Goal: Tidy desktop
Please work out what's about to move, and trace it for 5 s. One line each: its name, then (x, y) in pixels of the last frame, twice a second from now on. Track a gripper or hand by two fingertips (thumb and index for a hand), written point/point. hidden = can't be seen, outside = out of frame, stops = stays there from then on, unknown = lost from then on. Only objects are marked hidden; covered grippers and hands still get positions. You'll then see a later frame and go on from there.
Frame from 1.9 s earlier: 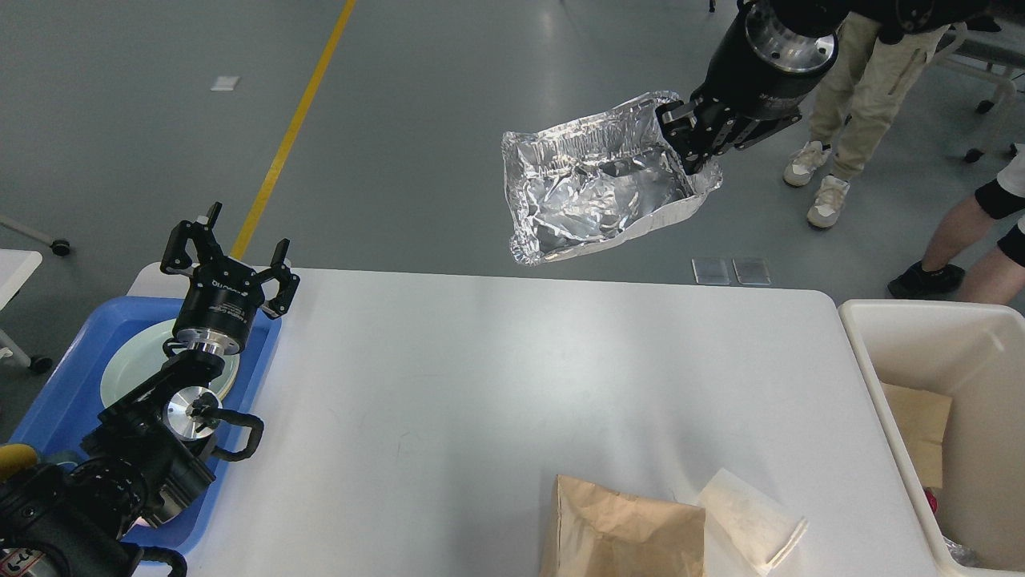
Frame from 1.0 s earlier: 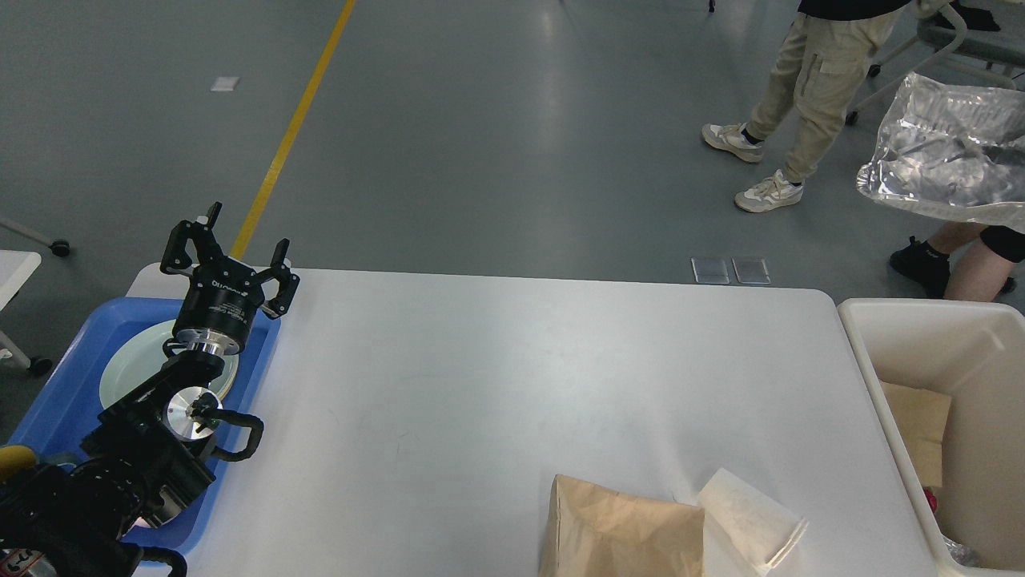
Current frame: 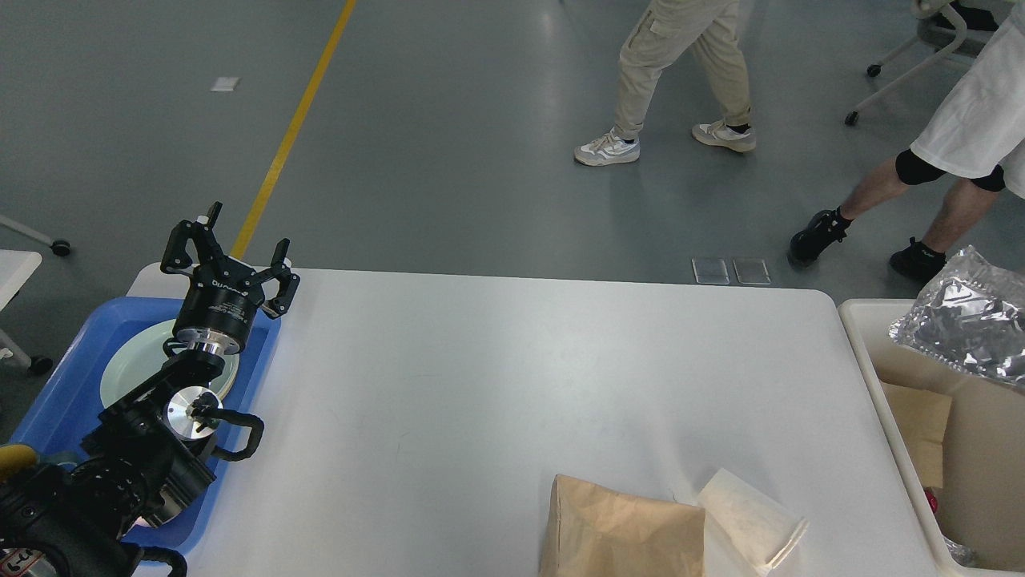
aluminium foil tray: (977, 324) (954, 400) (940, 469) (941, 477) (942, 478) (942, 478) (942, 478) (942, 478) (942, 478) hidden (942, 478)
hand of person in white shorts on the right: outside outside outside (863, 6)/(854, 22) (863, 6)/(854, 22) outside (612, 3)/(605, 14) (551, 4)/(545, 16) outside outside outside
robot's right gripper: outside outside outside outside (897, 196)/(980, 212) (745, 122)/(828, 114) (640, 143)/(716, 112) (651, 246)/(713, 204) (671, 387)/(717, 338) (699, 478)/(734, 421) (689, 489)/(723, 433)

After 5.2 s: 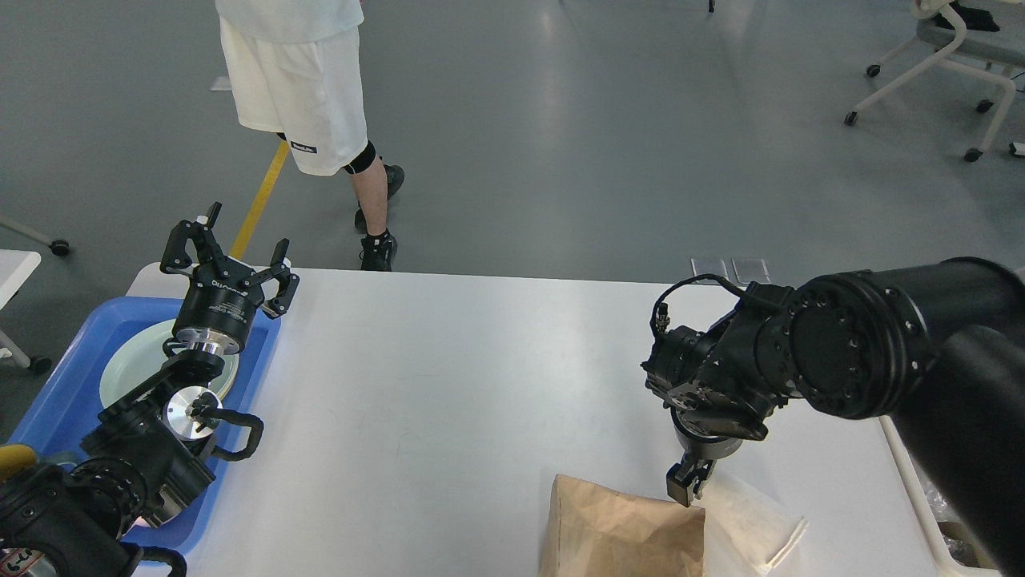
white paper napkin: (748, 519) (756, 520) (773, 521) (783, 503) (770, 403) (758, 235) (754, 105) (874, 80) (1006, 112) hidden hidden
hand of person in white shorts on the right: outside outside outside outside outside outside outside outside (301, 82)/(308, 89) (298, 115)/(307, 116) (305, 106)/(315, 107)
robot's right gripper: (696, 493)/(731, 438) (720, 520)/(754, 466) (743, 502)/(757, 481) (751, 495)/(760, 483) (737, 403)/(750, 393) (723, 166)/(723, 166) (718, 58)/(718, 58) outside outside outside outside

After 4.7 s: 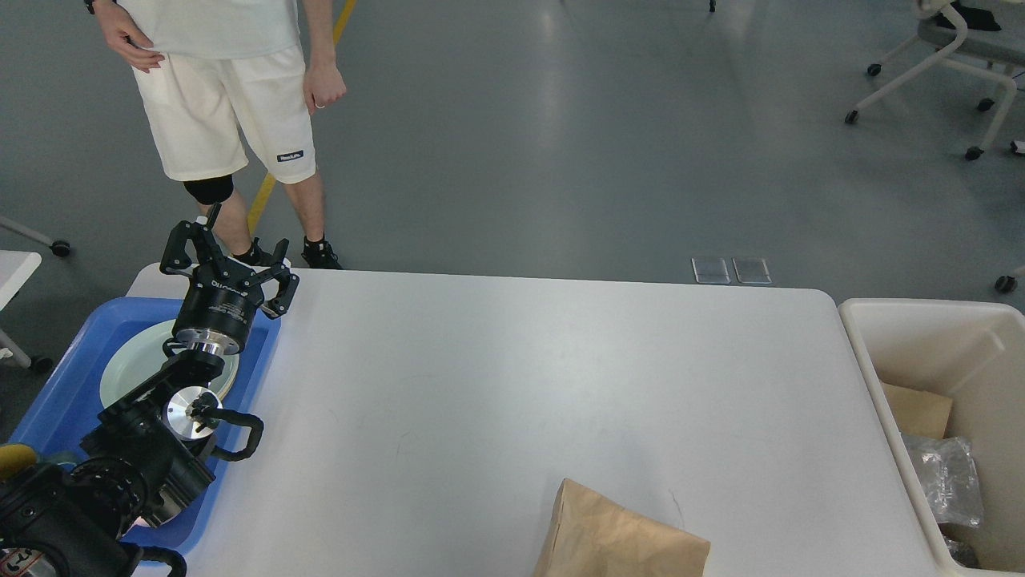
white paper napkin: hidden hidden (951, 465) (952, 483) (953, 497) stops
hand of person in white shorts on the left: (152, 43)/(163, 58) outside outside outside outside (179, 0)/(195, 3) outside (62, 0)/(77, 6) (86, 0)/(101, 7) (98, 0)/(111, 8) (110, 0)/(122, 9)
hand of person in white shorts on the right: (309, 109)/(319, 107) (301, 103)/(311, 107) (293, 97)/(304, 106) (288, 98)/(300, 109) (221, 98)/(232, 112) (82, 78)/(91, 85) (0, 75)/(1, 84) (0, 80)/(5, 91) (7, 76)/(21, 90) (21, 83)/(36, 96) (36, 90)/(50, 102)
robot's right gripper: outside outside outside outside outside (963, 163)/outside (749, 213)/(841, 194) (640, 376)/(707, 340) (617, 483)/(674, 437) (594, 526)/(648, 476) (573, 526)/(626, 481)

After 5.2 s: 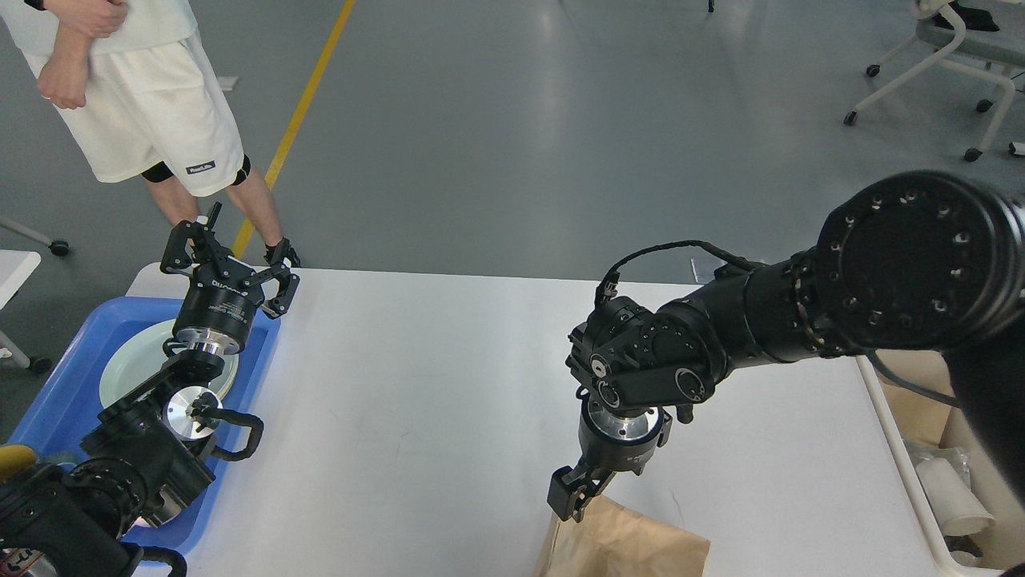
brown paper bag: (618, 548) (618, 548) (620, 545) (629, 541) (641, 536) (705, 445) (786, 292) (866, 139) (951, 134) (1023, 216) (1023, 356)
hand of person in white shorts on the left: (115, 0)/(126, 10) (122, 0)/(131, 11) (122, 0)/(133, 11) (122, 0)/(133, 11) (122, 0)/(133, 10) (122, 0)/(133, 8) (123, 0)/(134, 8) (123, 0)/(134, 8) (110, 2)/(121, 12) (85, 5)/(95, 19) outside
hand of person in white shorts on the right: (42, 93)/(56, 104) (48, 96)/(61, 107) (48, 95)/(61, 106) (49, 94)/(61, 105) (50, 95)/(61, 105) (52, 94)/(61, 104) (50, 96)/(60, 106) (48, 97)/(58, 108) (37, 104)/(47, 114) (18, 114)/(27, 125) outside
robot's right gripper: (576, 514)/(629, 472) (592, 514)/(645, 478) (601, 502)/(639, 478) (636, 492)/(636, 492) (637, 467)/(637, 467) (661, 385)/(661, 385) (666, 163)/(666, 163) outside outside outside outside

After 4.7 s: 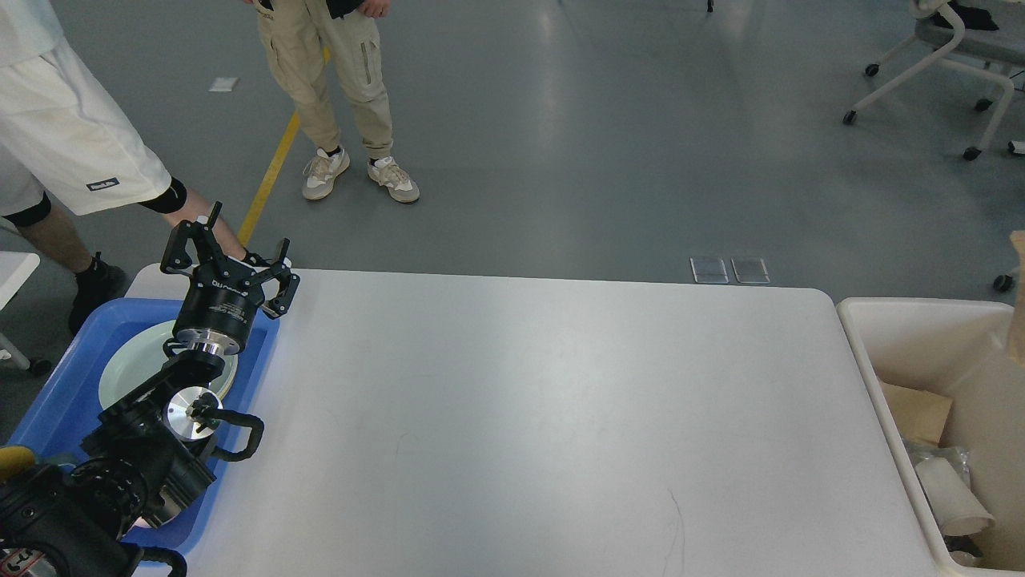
brown paper bag: (1023, 305) (1023, 405) (998, 475) (980, 499) stops
robot's right gripper: outside outside outside outside outside outside (968, 26)/outside (703, 23)/(795, 6) (588, 121)/(656, 114) (551, 94)/(611, 119) (548, 88)/(566, 153)

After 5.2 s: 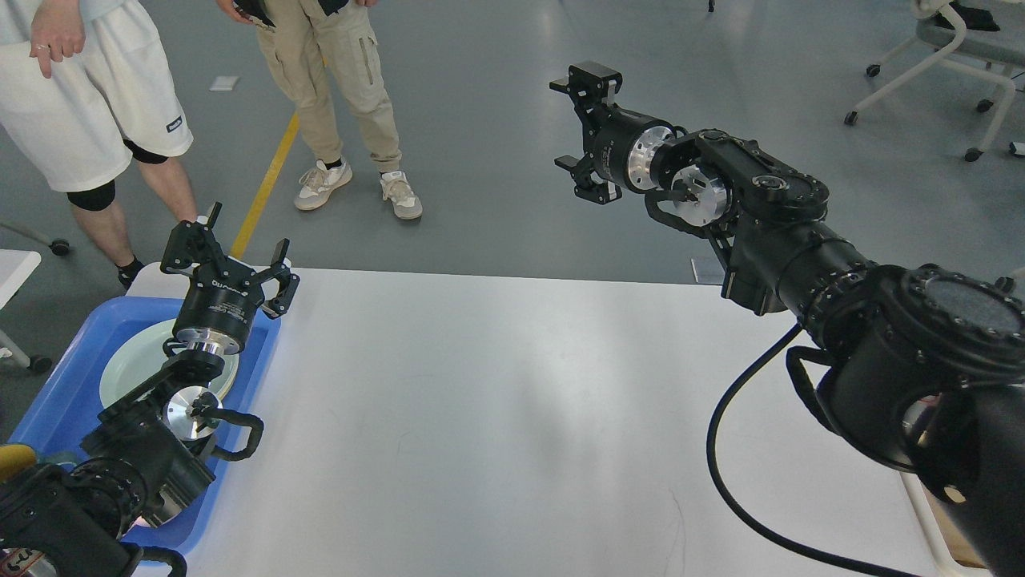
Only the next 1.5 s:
hand of person in white shorts on the right: (32, 53)/(46, 75) (38, 51)/(51, 74) (22, 52)/(33, 74) (0, 52)/(1, 70)
robot's right gripper: (553, 85)/(555, 154) (576, 97)/(562, 165) (650, 93)/(628, 159) (637, 108)/(598, 166)

